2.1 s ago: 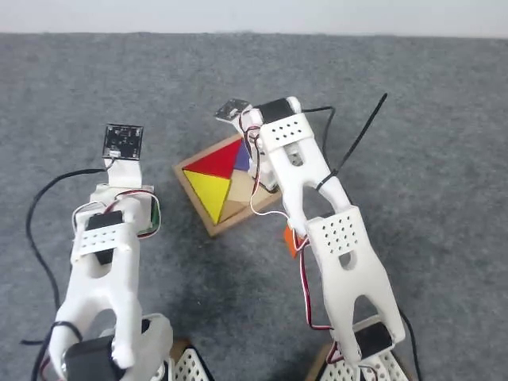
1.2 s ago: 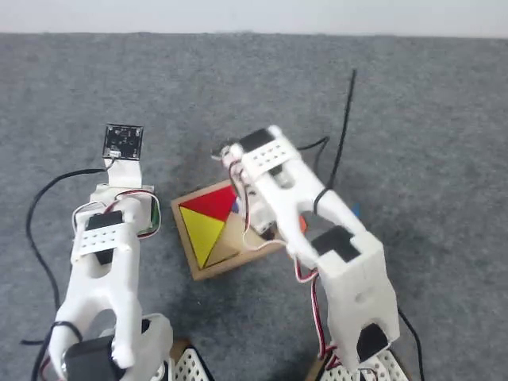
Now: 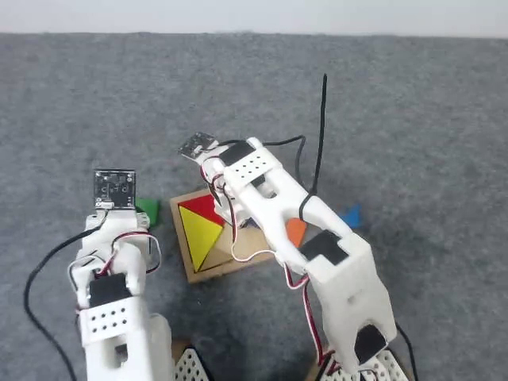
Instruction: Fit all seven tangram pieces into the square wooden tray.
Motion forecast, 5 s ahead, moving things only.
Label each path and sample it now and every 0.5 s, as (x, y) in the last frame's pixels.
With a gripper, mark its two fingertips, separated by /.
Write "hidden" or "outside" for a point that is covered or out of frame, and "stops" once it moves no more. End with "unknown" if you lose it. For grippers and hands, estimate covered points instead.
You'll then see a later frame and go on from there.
square wooden tray: (223, 227) (222, 227) (217, 224) (211, 221) stops
large red triangle: (214, 206) (214, 206) (207, 204) (200, 202) stops
purple triangle: (250, 215) (248, 215) (239, 207) (230, 199) (228, 198) (229, 198) (230, 198) hidden hidden hidden hidden
left gripper: (129, 214)/(141, 213) (129, 214)/(141, 213) (138, 228)/(150, 228) (147, 242)/(159, 244) (150, 239)/(161, 240) (150, 232)/(161, 231) (151, 225)/(161, 222) stops
right gripper: (243, 221)/(251, 214) (241, 220)/(249, 212) (244, 212)/(252, 205) (247, 205)/(255, 198) (243, 204)/(250, 196) (237, 205)/(243, 197) (231, 206)/(236, 197) (227, 215)/(232, 206) (226, 225)/(231, 216) (224, 233)/(230, 225) (229, 231)/(234, 223)

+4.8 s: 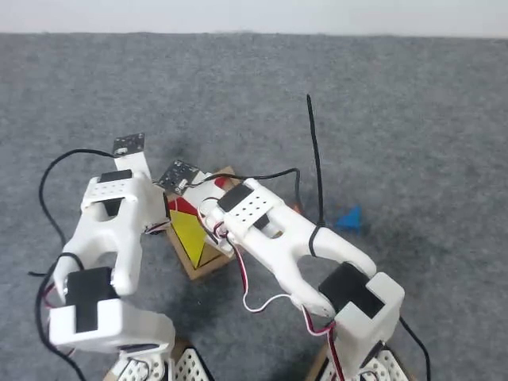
square wooden tray: (212, 221) (214, 219) (221, 209) (222, 207) (222, 206) (220, 203) (217, 195) (215, 187) stops
large red triangle: (201, 202) (203, 200) (204, 192) (204, 191) (204, 190) (202, 189) (196, 183) (191, 180) stops
large yellow triangle: (190, 233) (193, 231) (204, 224) (206, 222) (206, 222) (206, 220) (207, 212) (209, 206) (209, 206) (209, 206) (205, 209)
small brown triangle: (211, 252) (213, 252) (229, 238) (232, 234) (233, 233) (233, 229) (236, 216) (239, 203) (239, 203) (239, 204) (235, 210)
purple triangle: hidden hidden (232, 181) (231, 180) (230, 179) (227, 176) (218, 164) (209, 144) (214, 130) stops
right gripper: (226, 239)/(233, 231) (233, 216)/(238, 207) (245, 192)/(251, 183) (245, 181)/(251, 173) (242, 184)/(247, 176) (238, 185)/(242, 176) (228, 171)/(232, 163) (211, 151)/(216, 143) (209, 141)/(216, 134) (245, 147)/(253, 140) (254, 159)/(261, 152)

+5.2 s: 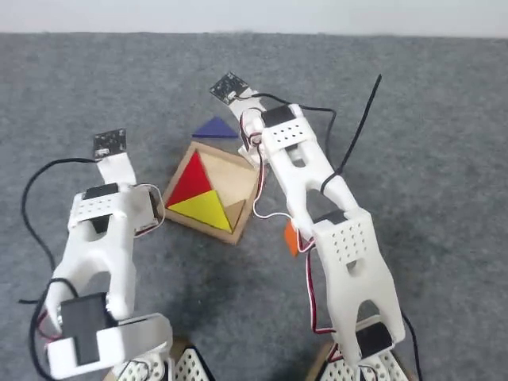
purple triangle: (215, 130) (215, 130) (215, 130) (215, 130) hidden (216, 130) (217, 131) (219, 131) (222, 131) (226, 133) (231, 137)
left gripper: (140, 224)/(150, 221) (134, 223)/(144, 220) (125, 222)/(135, 219) (125, 222)/(135, 219) (124, 222)/(135, 219) (123, 216)/(134, 213) (122, 200)/(133, 196) (138, 178)/(149, 174) (178, 148)/(189, 144) (204, 132)/(215, 129) (208, 138)/(219, 135)
right gripper: (256, 163)/(264, 156) (255, 162)/(263, 155) (250, 152)/(258, 145) (243, 171)/(251, 164) (218, 159)/(226, 152) (215, 137)/(223, 130) (234, 142)/(242, 135) (260, 138)/(269, 132) (298, 120)/(308, 116) (320, 112)/(332, 108) (320, 117)/(331, 113)

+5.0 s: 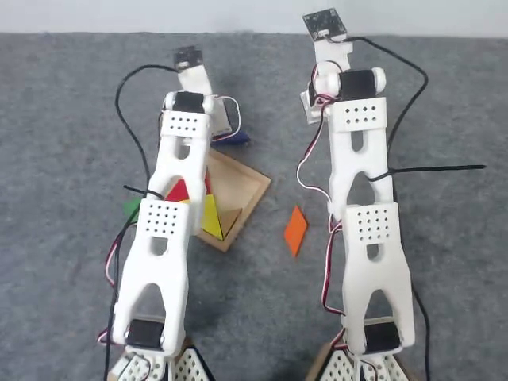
large red triangle: (192, 183) (192, 183) (192, 183) (192, 183) (192, 183) (192, 184) (197, 180) (205, 170) stops
large yellow triangle: (200, 213) (200, 213) (200, 213) (200, 213) (200, 213) (199, 214) (193, 209) (187, 196) (187, 192) stops
small brown triangle: (228, 219) (228, 219) (228, 219) (228, 219) (228, 219) (226, 222) (215, 225) (200, 220) stops
purple triangle: (231, 137) (262, 165) (267, 168) (272, 172) (275, 174) (275, 174) (277, 175) (279, 178) (279, 178) hidden (279, 178)
left gripper: (208, 138)/(219, 135) (249, 153)/(260, 156) (203, 152)/(214, 153) (157, 151)/(168, 150) (117, 171)/(128, 168) (95, 200)/(106, 196) (89, 199)/(100, 195) stops
right gripper: (320, 117)/(331, 113) (346, 113)/(357, 111) (314, 129)/(324, 125) (282, 145)/(291, 139) (249, 160)/(257, 152) (230, 170)/(237, 162) (236, 176)/(244, 171) (241, 182)/(252, 180) (243, 174)/(253, 171) (257, 171)/(267, 164) (272, 184)/(285, 171)

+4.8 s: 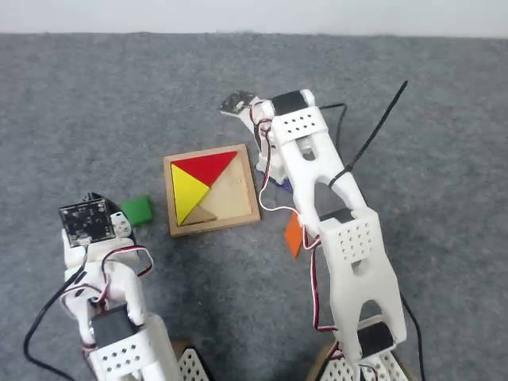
purple triangle: (279, 178) (279, 178) (279, 179) (279, 179) (281, 179) (283, 172) (259, 185) (243, 193) (238, 194) stops
right gripper: (275, 182)/(286, 171) (270, 186)/(284, 172) (270, 186)/(283, 173) (271, 184)/(283, 173) (274, 184)/(283, 174) (275, 173)/(283, 164) (249, 183)/(260, 179) (236, 187)/(247, 184) (235, 185)/(245, 179) (230, 191)/(247, 174) (219, 209)/(256, 169)

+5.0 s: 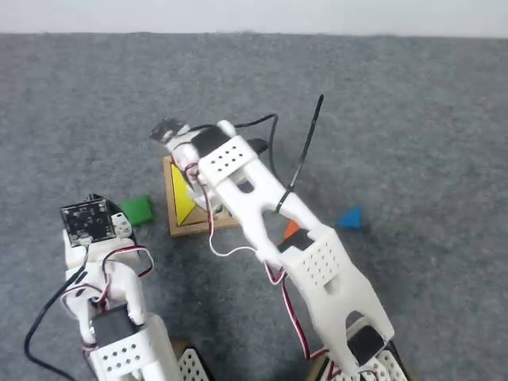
large red triangle: (206, 167) (206, 167) (205, 167) (195, 169) stops
purple triangle: (235, 194) (235, 190) hidden hidden hidden hidden hidden (230, 167) (235, 173) (238, 181) (238, 191)
right gripper: (219, 209)/(256, 169) (229, 193)/(242, 183) (236, 182)/(246, 175) (233, 180)/(244, 173) (230, 179)/(240, 172) (220, 173)/(230, 167) (220, 170)/(230, 164) (222, 169)/(233, 163) (226, 172)/(237, 166) (227, 183)/(238, 177) (228, 184)/(238, 179)

